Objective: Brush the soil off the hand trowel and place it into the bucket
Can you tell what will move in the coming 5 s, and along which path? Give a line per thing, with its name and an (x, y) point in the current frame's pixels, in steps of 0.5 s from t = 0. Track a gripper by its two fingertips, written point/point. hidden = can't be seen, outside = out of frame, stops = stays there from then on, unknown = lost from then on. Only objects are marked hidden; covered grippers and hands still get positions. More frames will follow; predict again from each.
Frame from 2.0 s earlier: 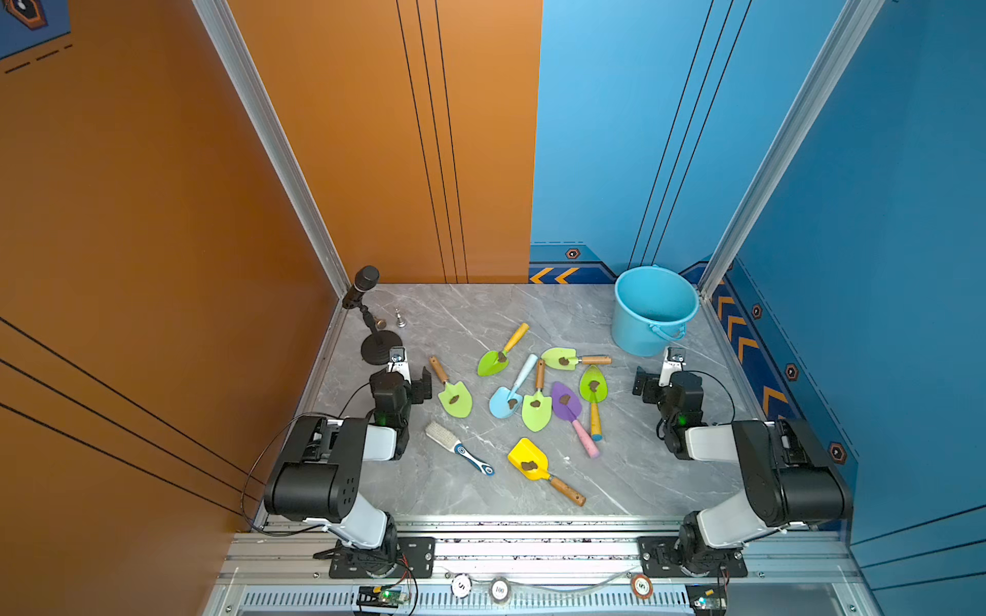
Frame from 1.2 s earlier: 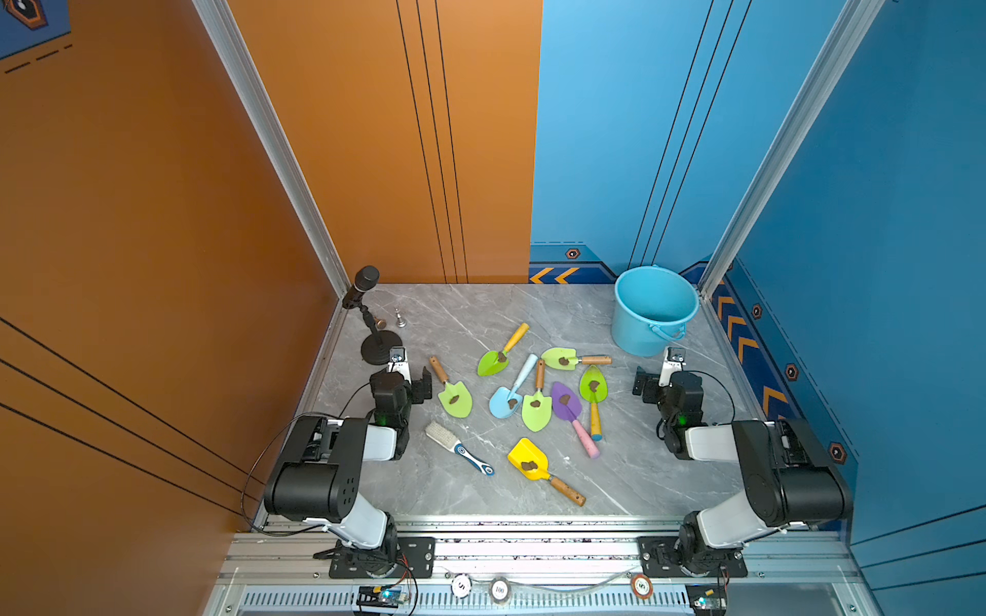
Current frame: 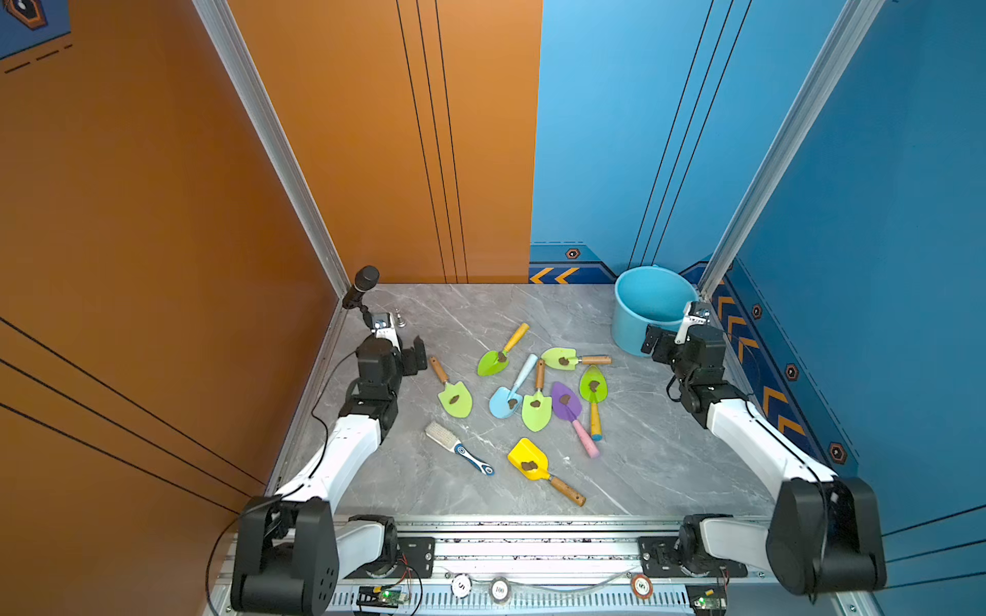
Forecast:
white and blue brush: (458, 447) (458, 447) (458, 447) (458, 447) (458, 447) (465, 423) (488, 347) (515, 316) (524, 309) (527, 310) (542, 311)
robot's left gripper: (380, 343)/(419, 340) (462, 377)/(500, 370) (423, 397)/(457, 377) (426, 441)/(453, 424) (433, 445)/(456, 431) (442, 437)/(453, 430) (481, 332)/(489, 326) (519, 300)/(523, 297) (530, 293)/(532, 290) (528, 290)/(535, 282) (527, 324)/(557, 338)
robot's right gripper: (648, 328)/(687, 337) (569, 358)/(600, 373) (576, 346)/(597, 373) (563, 347)/(596, 367) (576, 352)/(610, 372) (581, 351)/(614, 372) (541, 315)/(567, 328) (528, 270)/(536, 281) (523, 270)/(524, 275) (526, 272)/(528, 276) (556, 275)/(567, 282)

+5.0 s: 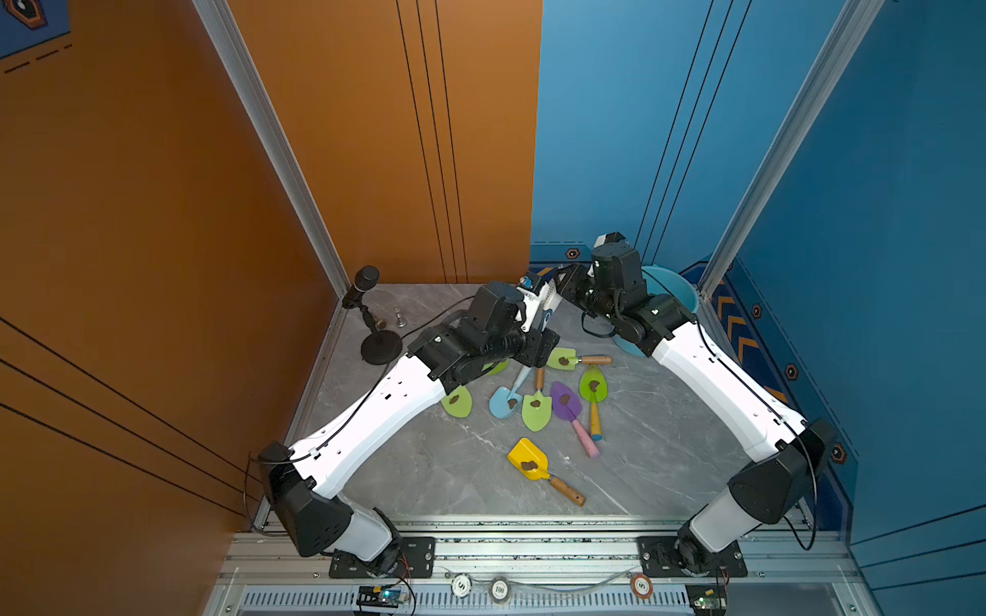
white and blue brush: (542, 311) (552, 319) (539, 307) (526, 294) (545, 277) (545, 276) (551, 292) (556, 303) stops
robot's left gripper: (527, 324)/(557, 338) (530, 342)/(541, 349) (533, 350)/(535, 352) (519, 328)/(521, 328) (535, 308)/(536, 308) (534, 305)/(541, 302) (526, 316)/(556, 335) (529, 326)/(553, 342) (541, 339)/(554, 348) stops
robot's right gripper: (556, 275)/(567, 282) (563, 289)/(574, 297) (557, 293)/(566, 301) (566, 261)/(577, 281) (551, 242)/(546, 256) (544, 245)/(543, 250) (552, 271)/(557, 275) (559, 280)/(566, 284) stops

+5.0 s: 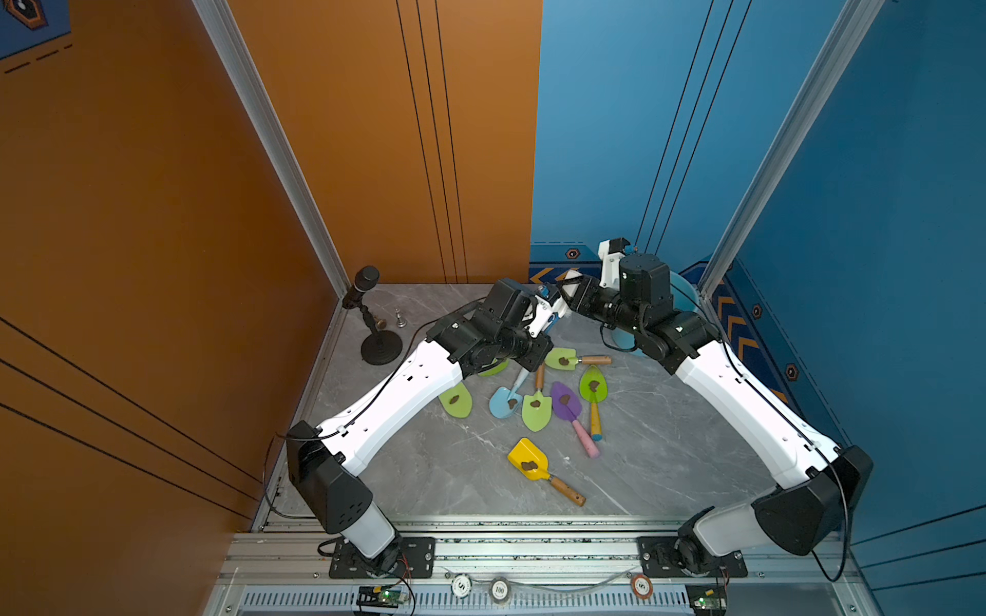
white and blue brush: (559, 303) (559, 305) (564, 306) (565, 306) (559, 313) (542, 331) (526, 343) (516, 343) (519, 340) stops
robot's left gripper: (543, 342)/(552, 348) (541, 339)/(550, 346) (540, 339)/(553, 348) (543, 343)/(556, 352) (545, 343)/(552, 348) (540, 358)/(547, 363) (499, 386)/(507, 390) (501, 380)/(509, 383) (503, 378)/(511, 380) stops
robot's right gripper: (559, 285)/(567, 289) (560, 286)/(567, 289) (566, 285)/(573, 289) (566, 284)/(573, 288) (567, 285)/(574, 289) (609, 259)/(628, 278) (596, 322)/(617, 341) (592, 347)/(608, 364) stops

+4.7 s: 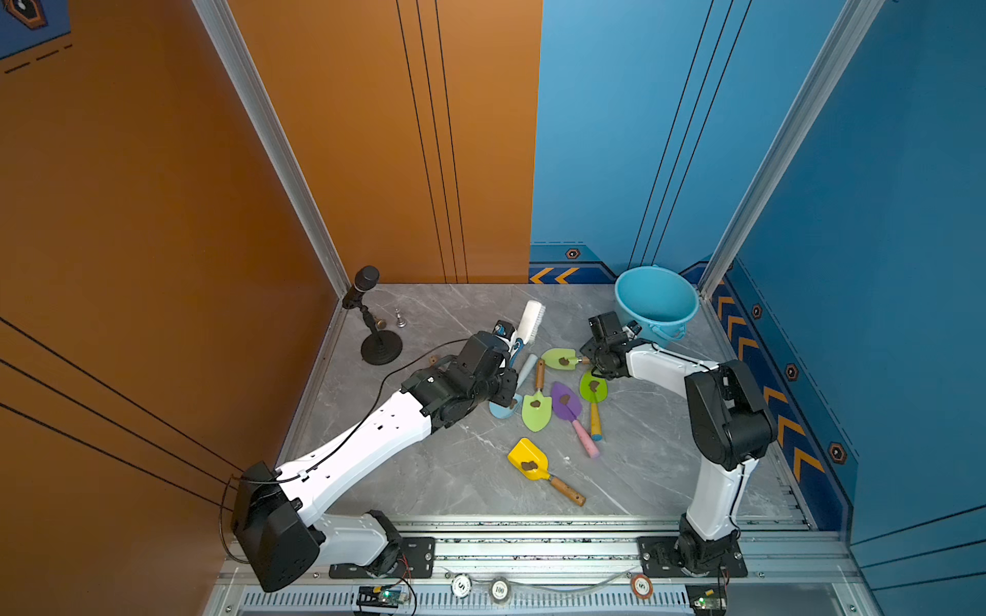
white and blue brush: (522, 337) (523, 336) (523, 337) (521, 339) (520, 345) (524, 369) (523, 376) (509, 349) (514, 345) (519, 356) (522, 381)
light green trowel with wooden handle: (573, 359) (574, 356) (573, 351) (569, 343) (562, 335) (539, 333) (536, 327) (538, 329) (540, 325) (543, 318) (546, 308)
brown soil clump: (564, 362) (565, 361) (564, 358) (562, 352) (559, 346) hidden (528, 402) stops
robot's left gripper: (505, 372)/(512, 375) (506, 370)/(514, 373) (507, 366)/(515, 369) (510, 360)/(517, 363) (496, 377)/(504, 381) (496, 386)/(502, 391) (492, 407)/(498, 412) (485, 379)/(491, 384) (495, 396)/(501, 402) (491, 382)/(497, 387) (483, 391)/(490, 395)
robot's right gripper: (589, 348)/(605, 364) (585, 343)/(600, 358) (579, 340)/(593, 352) (583, 343)/(589, 348) (559, 313)/(565, 317) (533, 312)/(539, 314) (535, 306)/(542, 308) (535, 306)/(542, 307) (536, 298)/(543, 300) (539, 297)/(546, 299) (551, 284)/(558, 286)

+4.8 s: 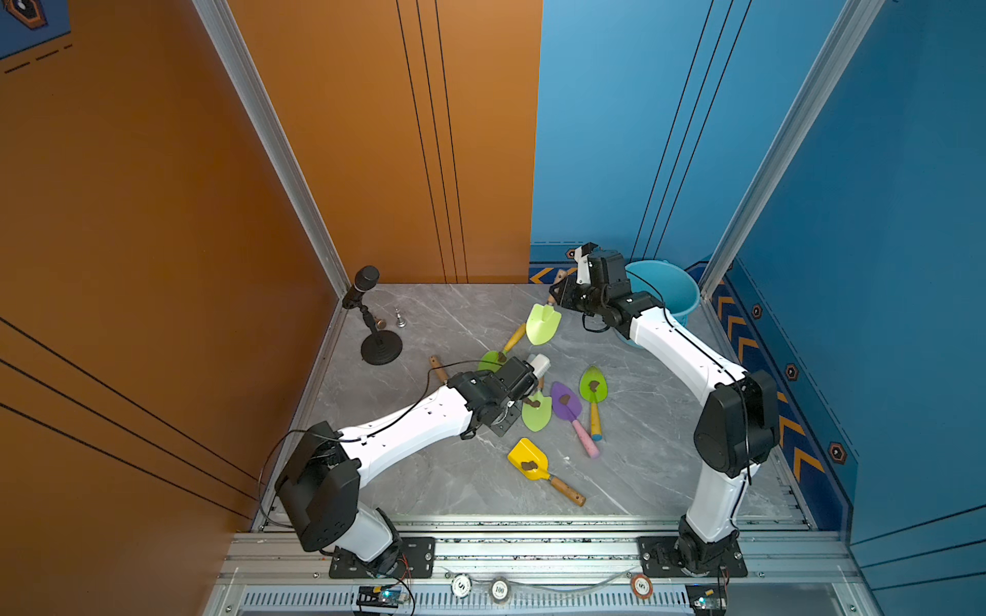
white and blue brush: (522, 383) (522, 377) (522, 371) (522, 365) (511, 364) (500, 364) (491, 347) (496, 327) (509, 316) stops
light green trowel with wooden handle: (549, 311) (542, 302) (535, 293) (528, 283) (530, 278) (532, 270) (589, 253) (645, 254) (648, 281) (650, 300) (649, 306)
robot's left gripper: (492, 405)/(498, 410) (466, 368)/(473, 367) (488, 361)/(492, 360) (507, 403)/(511, 403) (494, 369)/(498, 368) (504, 420)/(507, 420) (483, 389)/(487, 389) (488, 359)/(493, 359) (502, 355)/(506, 355) (503, 352)/(508, 353) (501, 359)/(506, 360)
robot's right gripper: (551, 290)/(558, 292) (542, 283)/(547, 283) (531, 259)/(533, 255) (525, 261)/(525, 257) (517, 267)/(517, 262) (520, 254)/(521, 250) (584, 232)/(591, 232) (671, 228)/(680, 230) (651, 270)/(659, 271) (648, 275)/(662, 279) (622, 243)/(652, 256)

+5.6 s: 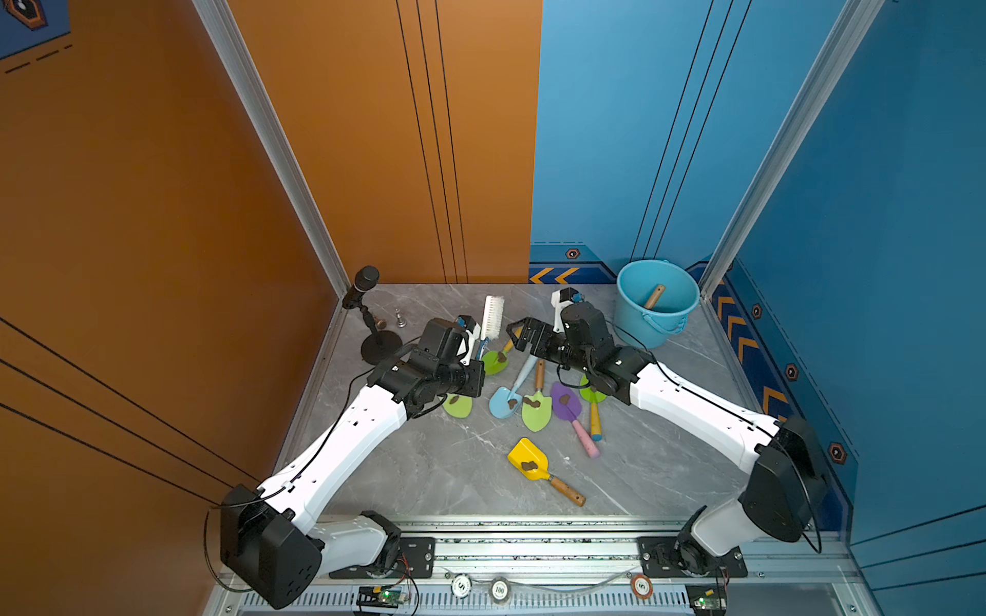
white and blue brush: (488, 334) (493, 335) (499, 332) (510, 321) (526, 298) (522, 292) (529, 288) (536, 283) (529, 290) (517, 297) (505, 302)
robot's left gripper: (479, 374)/(484, 375) (482, 374)/(486, 375) (491, 374)/(496, 375) (493, 365)/(509, 369) (506, 334)/(521, 336) (523, 331)/(531, 334) (527, 332)/(531, 334) (533, 326)/(538, 327) (529, 323)/(536, 325) (514, 334)/(522, 335) (490, 346)/(499, 347)
robot's right gripper: (509, 328)/(540, 339) (499, 311)/(522, 321) (497, 321)/(513, 324) (504, 309)/(511, 310) (519, 279)/(522, 281) (517, 270)/(517, 272) (523, 269)/(523, 271) (536, 259)/(537, 263) (571, 257)/(582, 268) (570, 321)/(589, 330) (539, 372)/(556, 373)

